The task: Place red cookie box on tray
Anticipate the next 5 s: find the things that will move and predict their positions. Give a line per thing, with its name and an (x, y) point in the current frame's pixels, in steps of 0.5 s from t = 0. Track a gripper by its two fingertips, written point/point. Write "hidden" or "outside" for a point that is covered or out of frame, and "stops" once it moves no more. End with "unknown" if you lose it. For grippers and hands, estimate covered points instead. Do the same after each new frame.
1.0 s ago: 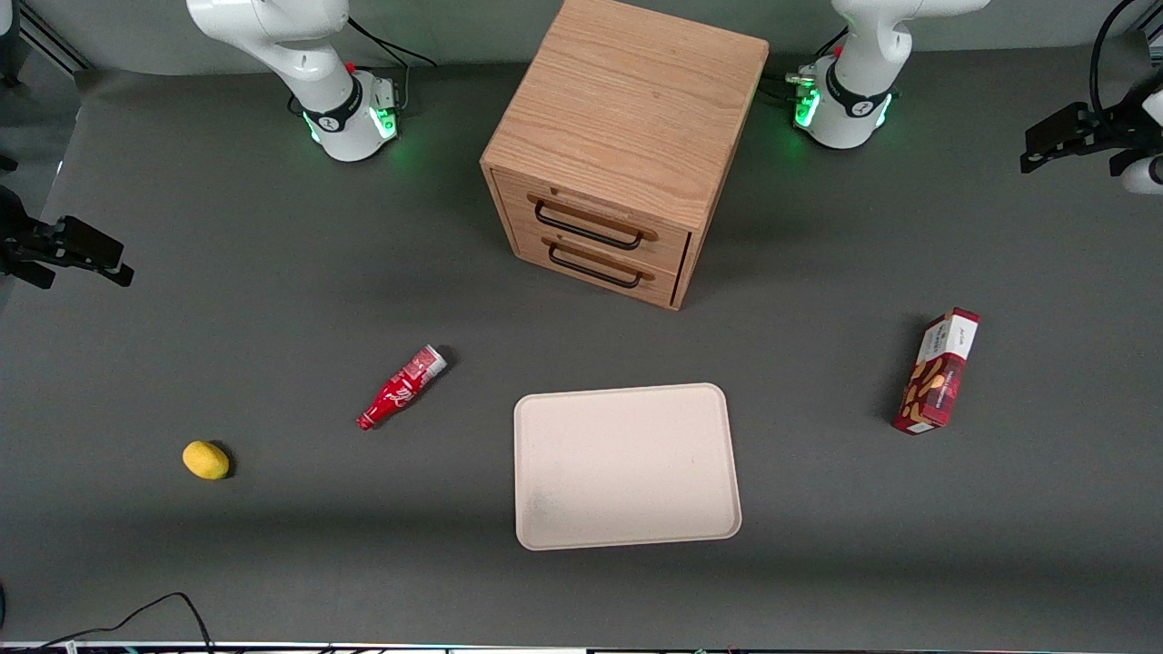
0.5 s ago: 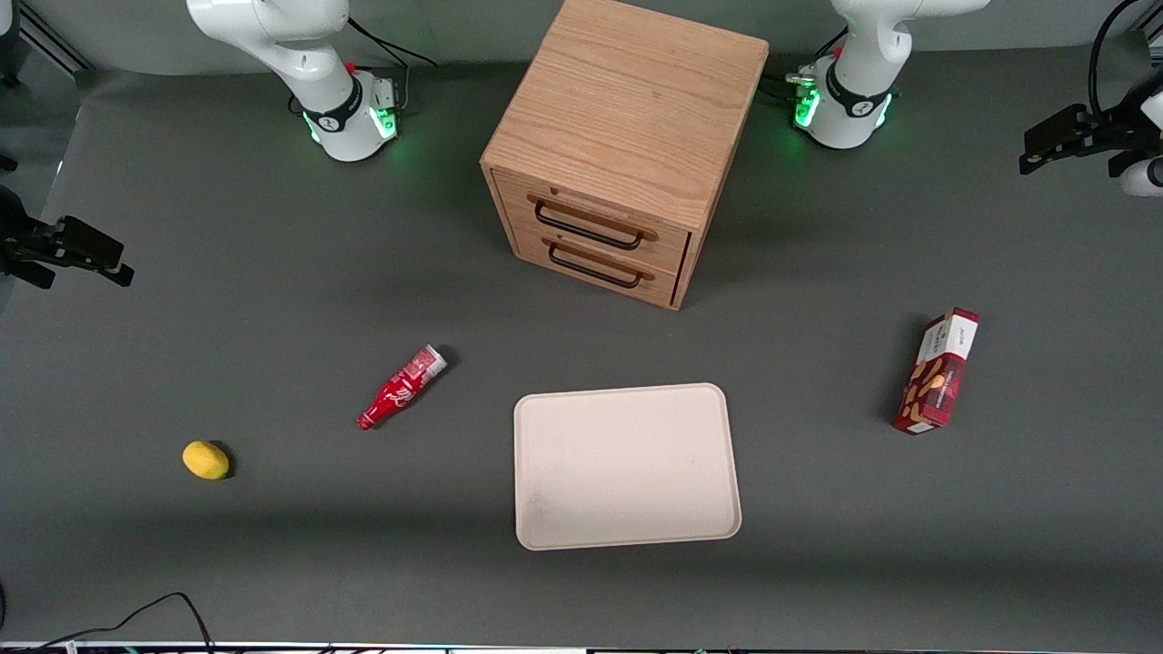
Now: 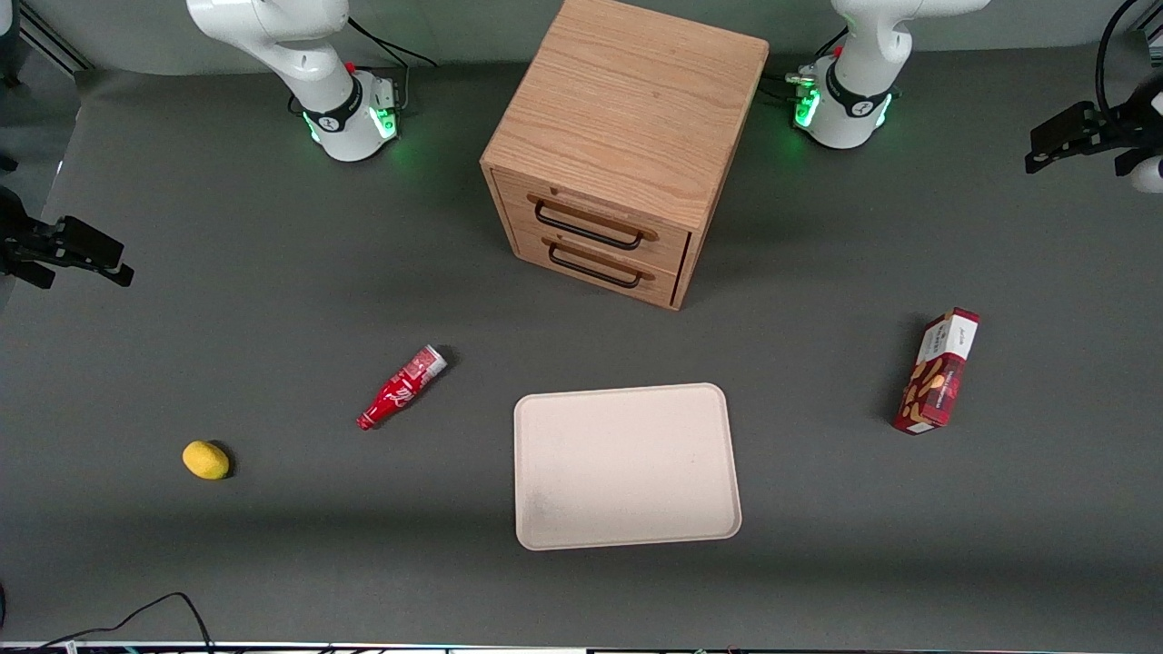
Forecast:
red cookie box: (938, 371) (938, 371) (938, 371) (938, 371) (938, 371) (940, 371) (948, 374) (963, 343) (976, 300) (819, 352) (742, 434)
gripper: (1029, 167)/(1113, 169) (1041, 183)/(1124, 190) (1010, 288)/(1075, 307) (943, 332)/(995, 353) (921, 353)/(967, 373) (931, 364)/(943, 369) (937, 368)/(947, 372) (1002, 344)/(1014, 349) (966, 291)/(981, 293) (803, 344)/(816, 343) (733, 427)/(745, 426)

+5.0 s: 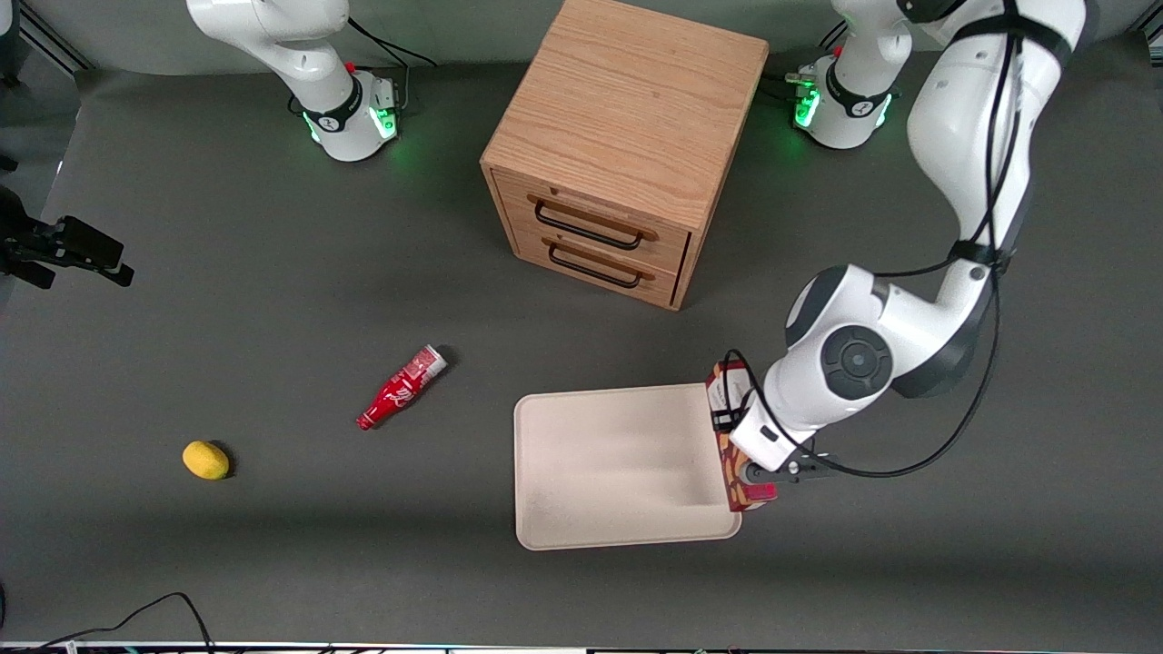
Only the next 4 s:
gripper: (732, 428)/(743, 427) (714, 442)/(725, 441) (701, 443)/(737, 440) (720, 437)/(776, 427) (831, 358)/(901, 346) (1017, 220)/(1102, 221) (1018, 181)/(1095, 185) (1011, 173)/(1088, 178) (1016, 185)/(1099, 194)

